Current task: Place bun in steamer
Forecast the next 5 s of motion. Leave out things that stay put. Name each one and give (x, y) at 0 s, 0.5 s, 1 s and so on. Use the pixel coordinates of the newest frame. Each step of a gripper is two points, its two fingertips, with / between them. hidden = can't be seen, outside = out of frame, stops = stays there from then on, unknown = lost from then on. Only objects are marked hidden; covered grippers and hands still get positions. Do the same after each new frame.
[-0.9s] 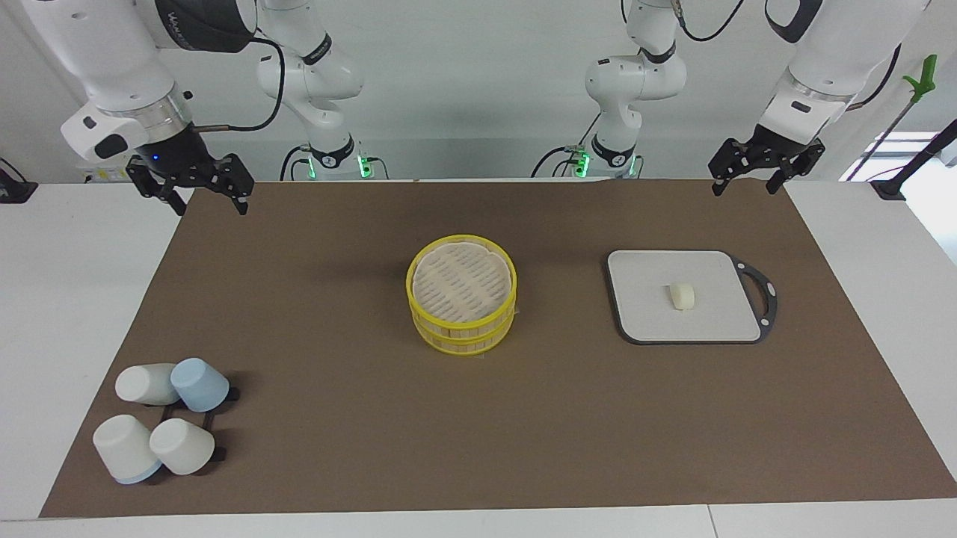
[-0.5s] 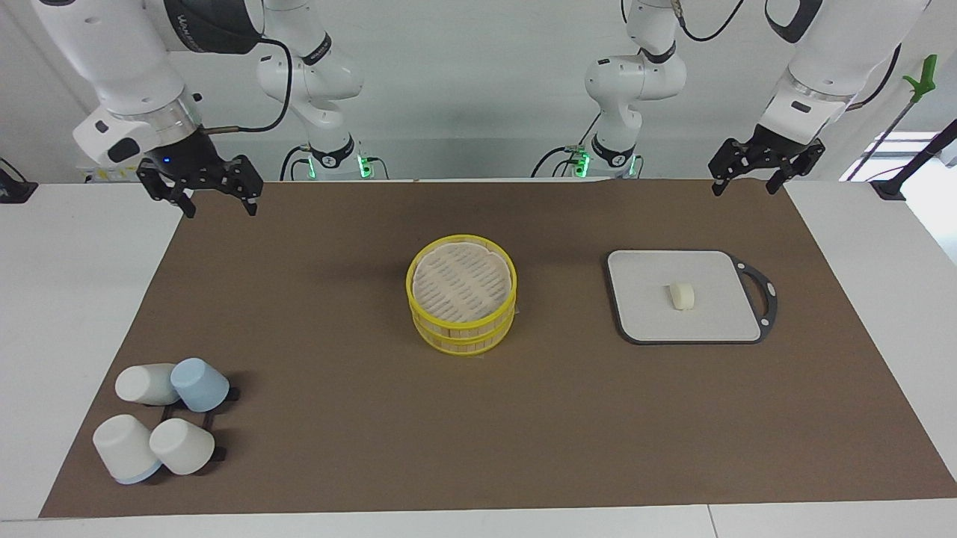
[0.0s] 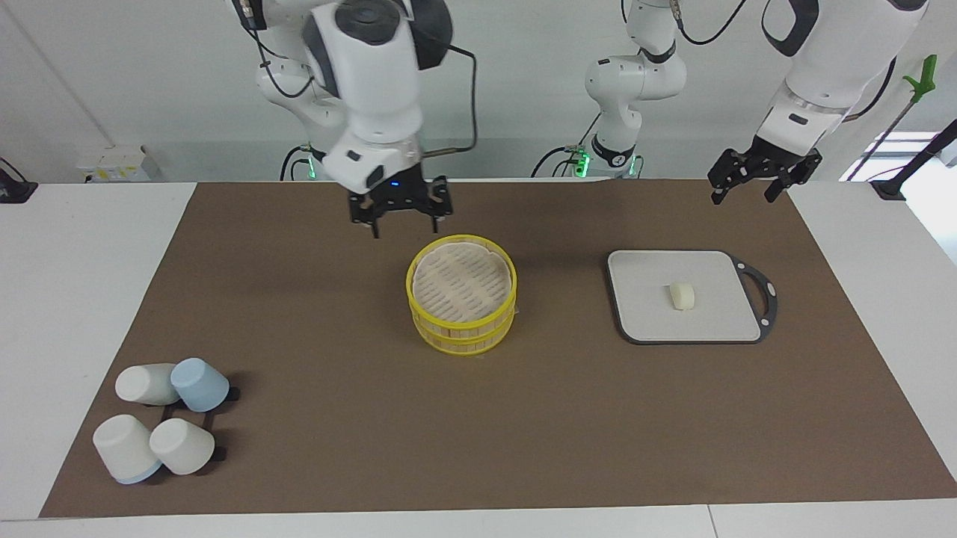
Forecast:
yellow-rimmed woven steamer lid: (462, 284) (462, 284) (462, 284) (462, 284) (462, 284) (461, 284) (416, 280) (338, 289) (295, 311) (293, 309) (327, 315)
small white bun: (682, 296) (682, 296) (682, 296) (681, 298) (683, 299) (698, 291) (655, 275) (603, 269) (480, 293) (474, 297) (473, 297)
left gripper: (375, 238)/(437, 232) (486, 272)/(535, 268) (487, 281)/(533, 276) (492, 283)/(527, 278) (496, 284)/(522, 279) (506, 278)/(515, 277) (471, 268)/(480, 267) (398, 270)/(407, 269) (352, 288)/(362, 285) (350, 286)/(360, 283) (382, 290)/(391, 287)
right gripper: (715, 203)/(770, 202) (695, 277)/(740, 274) (674, 293)/(715, 290) (671, 298)/(699, 294) (673, 300)/(692, 296) (688, 292)/(706, 288) (645, 276)/(663, 270) (591, 271)/(610, 265) (469, 292)/(489, 289) (455, 296)/(489, 291) (536, 274)/(580, 255)

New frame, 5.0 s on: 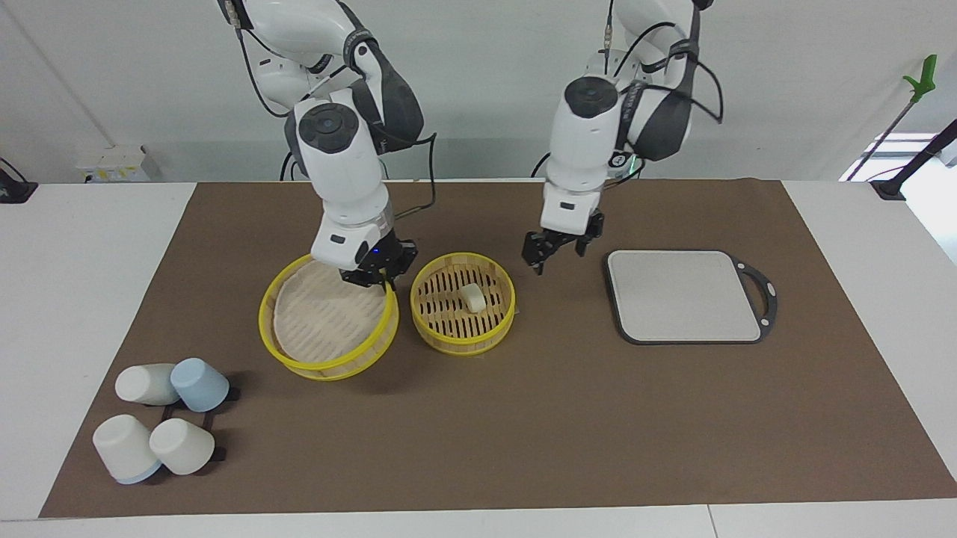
yellow-rimmed woven steamer lid: (327, 315) (446, 275) (454, 277) (459, 280) stops
left gripper: (383, 290)/(392, 287) (494, 259)/(502, 257) (501, 263)/(509, 262) (505, 269)/(513, 268) (505, 272)/(513, 271) (507, 273)/(514, 272) (508, 275)/(516, 273) (505, 278)/(522, 273) (496, 279)/(532, 269) (427, 263)/(477, 256) (305, 220)/(364, 217)
right gripper: (538, 273)/(582, 254) (680, 243)/(727, 230) (693, 218)/(742, 208) (700, 203)/(751, 196) (704, 205)/(755, 199) (707, 206)/(758, 200) stops

